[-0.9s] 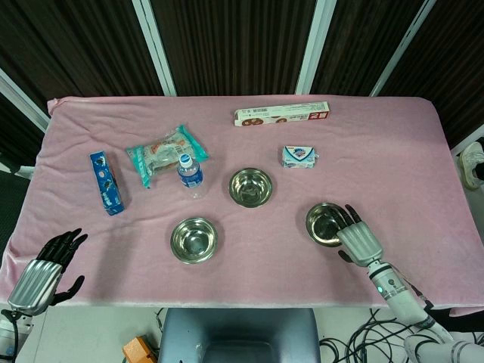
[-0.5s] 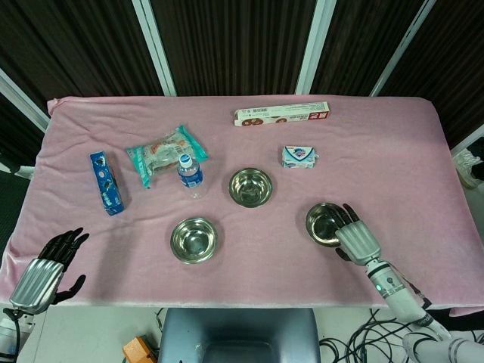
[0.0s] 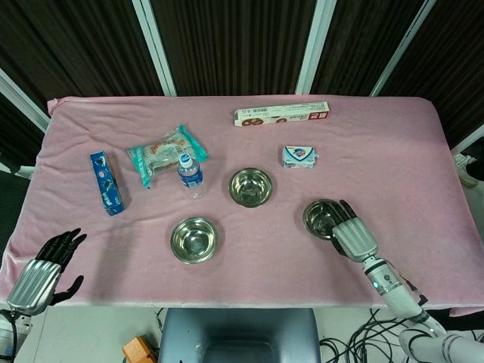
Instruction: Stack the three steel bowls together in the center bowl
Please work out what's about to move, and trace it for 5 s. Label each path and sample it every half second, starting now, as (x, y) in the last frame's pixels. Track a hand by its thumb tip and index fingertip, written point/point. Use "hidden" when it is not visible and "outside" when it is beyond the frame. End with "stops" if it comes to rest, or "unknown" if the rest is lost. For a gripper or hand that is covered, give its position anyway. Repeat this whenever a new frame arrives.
steel bowl: (324, 219) (306, 206) (265, 184) (242, 178) (248, 186) stops
steel bowl: (194, 240) (194, 240) (194, 240) (194, 240) (194, 240) (194, 240) (194, 240) (194, 240) (211, 240) (228, 230) (253, 202)
left robot hand: (82, 277)/(86, 235) (79, 278)/(83, 236) (77, 276)/(80, 234) (76, 275)/(79, 233) (80, 277)/(85, 235) (100, 283)/(108, 243) (167, 278)/(181, 247) (190, 267)/(199, 247) (196, 256)/(201, 246) (211, 243)/(216, 236) (235, 212)/(240, 203)
right robot hand: (332, 237)/(327, 214) (319, 212)/(315, 201) (272, 192)/(267, 179) (246, 187)/(239, 173) (253, 199)/(241, 176) (316, 231)/(296, 192) (399, 275)/(404, 228) (416, 279)/(427, 230) (417, 282)/(430, 232) (427, 286)/(447, 235) (442, 289)/(469, 238)

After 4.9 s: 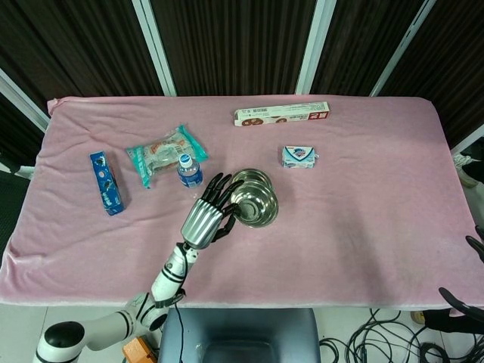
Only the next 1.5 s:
steel bowl: (254, 204) (251, 191) (254, 185) (252, 185)
left robot hand: (234, 216)/(238, 207) (243, 194)/(247, 185) (242, 193)/(245, 182) (242, 210)/(247, 182)
right robot hand: (440, 289)/(466, 237) (451, 290)/(481, 239) (453, 290)/(482, 239) (445, 291)/(471, 238)

